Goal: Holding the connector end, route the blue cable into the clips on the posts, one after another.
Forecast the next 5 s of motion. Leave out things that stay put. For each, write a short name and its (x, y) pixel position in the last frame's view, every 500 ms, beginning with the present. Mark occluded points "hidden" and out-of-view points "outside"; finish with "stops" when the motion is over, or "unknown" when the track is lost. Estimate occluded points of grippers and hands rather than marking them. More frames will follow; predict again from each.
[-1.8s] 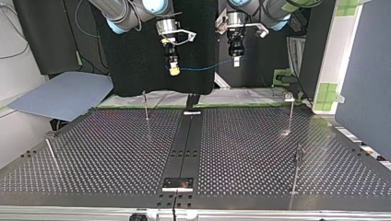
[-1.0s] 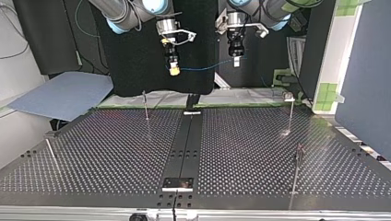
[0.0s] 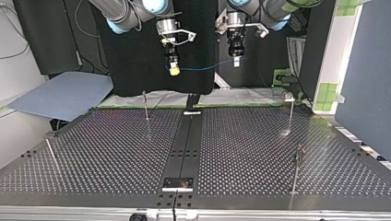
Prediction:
robot's right gripper: (175, 70) (175, 70) (175, 70) (175, 70) (175, 70) (175, 70) (175, 70) (175, 70) (171, 66) (169, 64) (171, 78)

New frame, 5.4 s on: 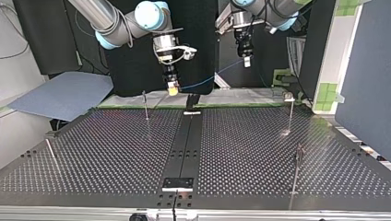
blue cable: (221, 72) (227, 74) (236, 85) (245, 95) (254, 105) (264, 116) (273, 126) (274, 131) (274, 134) stops
robot's left gripper: (246, 64) (252, 69) (257, 85) (276, 97) (293, 110) (311, 126) (329, 145) (331, 155) (329, 156) (319, 156) (325, 158)
robot's right gripper: (175, 90) (184, 94) (195, 94) (202, 98) (209, 107) (214, 114) (219, 120) (219, 126) stops

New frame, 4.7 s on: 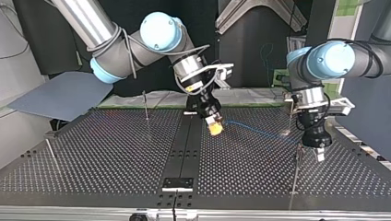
robot's left gripper: (319, 157) (331, 159) (329, 157) (316, 148) (310, 142) (309, 143) (322, 146) (329, 149) (318, 150) (322, 152) (324, 157)

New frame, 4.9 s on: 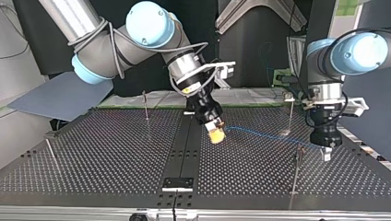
blue cable: (273, 137) (273, 138) (274, 139) (274, 140) (274, 142) (271, 141) (266, 140) (265, 143) (265, 147) (263, 151) (260, 154)
robot's left gripper: (325, 157) (323, 157) (324, 162) (326, 165) (326, 168) (325, 169) (313, 163) (319, 169) (323, 171) (326, 174) (323, 170)
robot's right gripper: (219, 132) (217, 134) (219, 135) (220, 135) (216, 140) (215, 139) (209, 142) (205, 146) (199, 153) (191, 156) (186, 158)

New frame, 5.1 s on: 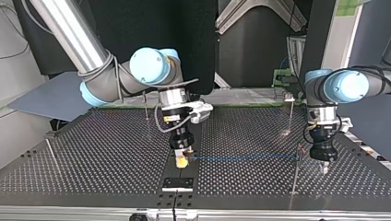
blue cable: (260, 155) (263, 155) (261, 157) (262, 156) (267, 155) (267, 155) (266, 152) stops
robot's left gripper: (323, 170) (325, 171) (325, 172) (329, 176) (353, 180) (344, 162) (323, 146) (310, 137) (298, 125) (286, 115) (287, 118)
robot's right gripper: (185, 158) (193, 161) (189, 165) (190, 163) (192, 161) (193, 160) stops

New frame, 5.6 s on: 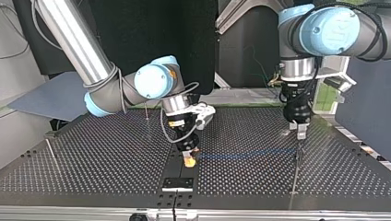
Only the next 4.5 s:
robot's left gripper: (296, 130) (305, 138) (306, 138) (305, 137) (303, 137) (288, 136) (277, 136) (280, 149) (274, 157) (273, 159)

